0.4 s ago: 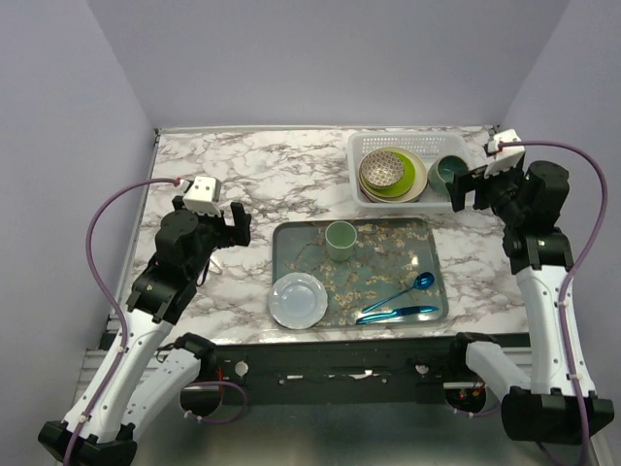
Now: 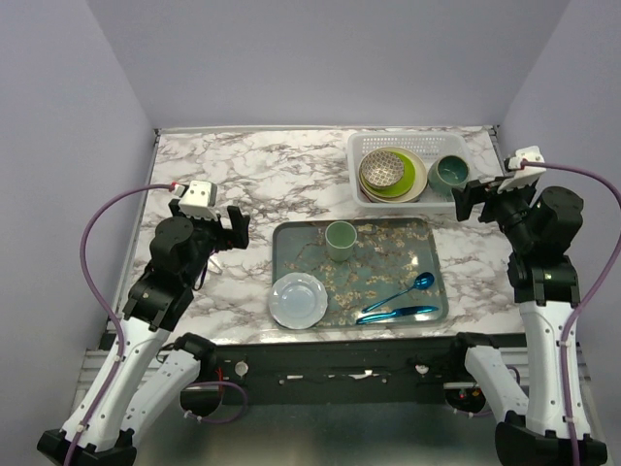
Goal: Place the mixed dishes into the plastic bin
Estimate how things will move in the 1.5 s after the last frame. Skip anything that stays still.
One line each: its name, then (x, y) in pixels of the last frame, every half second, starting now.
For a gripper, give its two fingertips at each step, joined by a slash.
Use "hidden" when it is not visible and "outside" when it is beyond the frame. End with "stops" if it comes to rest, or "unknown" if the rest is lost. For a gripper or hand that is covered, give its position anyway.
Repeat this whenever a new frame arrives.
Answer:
robot's right gripper: (456, 186)/(497, 178) (475, 183)/(518, 183) stops

